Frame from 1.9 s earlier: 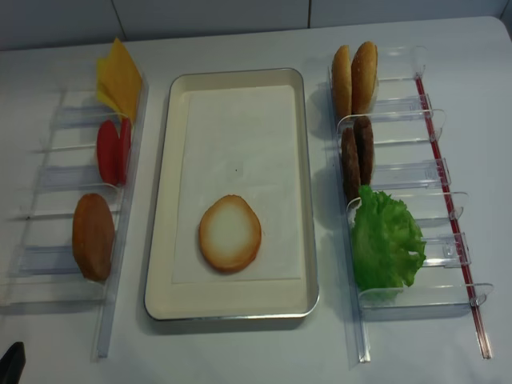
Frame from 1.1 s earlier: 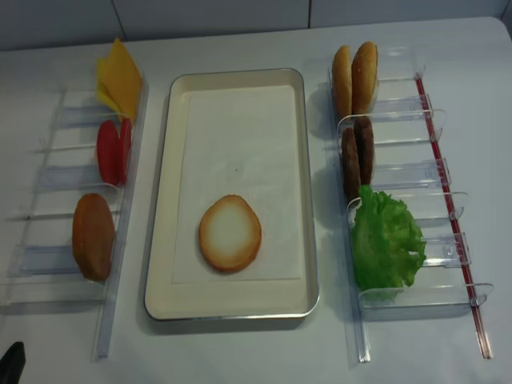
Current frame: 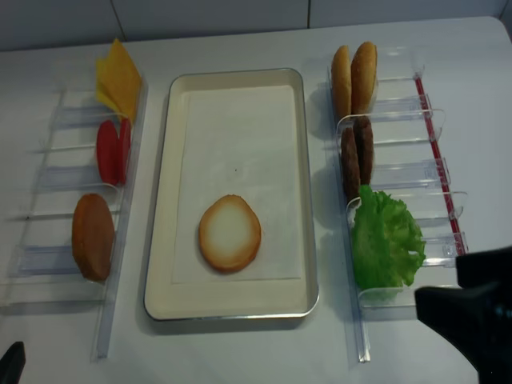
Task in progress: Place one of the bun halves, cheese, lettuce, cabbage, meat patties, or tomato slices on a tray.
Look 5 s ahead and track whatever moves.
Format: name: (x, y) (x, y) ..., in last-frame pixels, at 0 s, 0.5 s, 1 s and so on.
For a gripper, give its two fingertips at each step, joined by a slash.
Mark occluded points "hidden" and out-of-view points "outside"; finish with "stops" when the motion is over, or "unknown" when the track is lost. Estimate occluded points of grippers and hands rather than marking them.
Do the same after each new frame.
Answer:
round green lettuce leaf: (375, 242) (375, 242) (375, 242) (375, 242) (375, 242) (375, 242) (375, 242) (375, 242) (375, 242) (372, 241) (356, 234)
right gripper: (417, 294)/(458, 260) (384, 264)/(419, 238) (371, 238)/(401, 218) (358, 214)/(384, 200) (358, 221)/(383, 211) (358, 228)/(382, 222) (362, 226)/(381, 222) (370, 224)/(378, 221) (370, 224)/(378, 221) (369, 221)/(377, 218) (360, 209)/(367, 206)

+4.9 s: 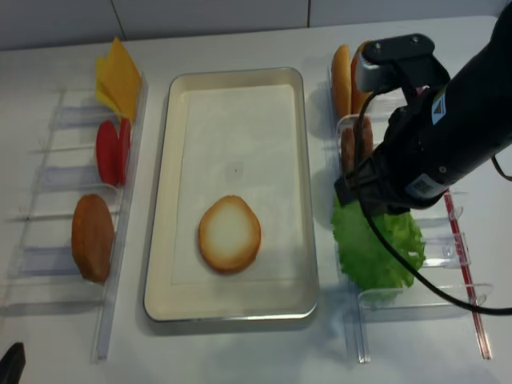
round green lettuce leaf: (362, 236) (322, 222) (259, 219) (214, 219) (216, 224) (219, 228) (222, 230) (226, 231) stops
right gripper: (366, 210)/(373, 208) (328, 200)/(336, 197) (260, 197)/(267, 195) (211, 196)/(218, 194) (213, 201)/(220, 199) (215, 206)/(223, 204) (217, 213)/(227, 208) (221, 222)/(233, 212) (224, 231)/(239, 216) (230, 208)/(249, 201) (265, 210)/(290, 210)

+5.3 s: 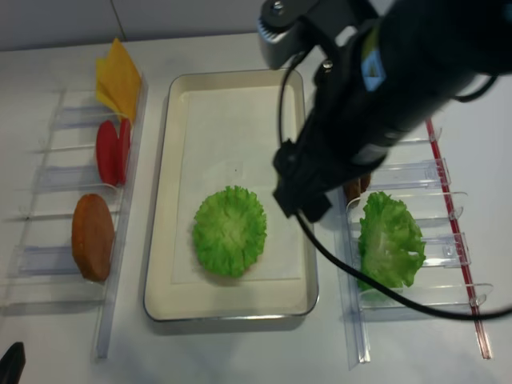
right gripper: (288, 211)/(317, 217) (352, 203)/(395, 233) (444, 269)/(462, 278) (510, 316)/(510, 311) outside outside outside outside outside outside outside

